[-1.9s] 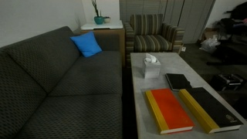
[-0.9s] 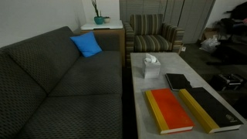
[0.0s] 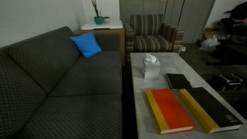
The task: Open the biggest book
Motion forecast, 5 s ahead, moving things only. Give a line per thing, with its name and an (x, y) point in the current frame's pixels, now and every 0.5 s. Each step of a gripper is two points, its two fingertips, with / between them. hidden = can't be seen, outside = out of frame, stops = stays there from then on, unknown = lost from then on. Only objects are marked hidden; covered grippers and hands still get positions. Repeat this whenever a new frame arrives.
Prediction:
gripper: outside outside outside outside outside outside outside (236, 92)/(230, 99) (222, 90)/(213, 98) (223, 90)/(213, 97) (225, 86)/(215, 93)

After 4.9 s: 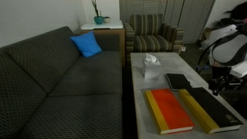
large black book with yellow spine: (210, 110) (210, 110) (210, 110) (210, 110) (210, 110) (210, 110) (207, 110) (206, 110) (207, 110) (205, 109) (203, 108)
gripper: (225, 88)/(216, 95) (224, 85)/(214, 93) (225, 86)/(217, 93) (224, 91)/(221, 94) (220, 96)/(220, 96) (215, 100)/(215, 100) (210, 99)/(210, 99) (208, 96)/(208, 96) (210, 93)/(210, 93) (206, 91)/(206, 91) (201, 90)/(201, 90)

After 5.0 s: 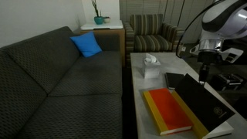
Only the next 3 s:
large black book with yellow spine: (203, 108) (200, 110) (201, 114) (196, 114) (192, 115) stops
gripper: (201, 90)/(201, 90) (193, 94)/(193, 94) (184, 98)/(184, 98) (187, 111)/(187, 111) (190, 106)/(190, 106) (193, 91)/(193, 92) (195, 74)/(198, 80)

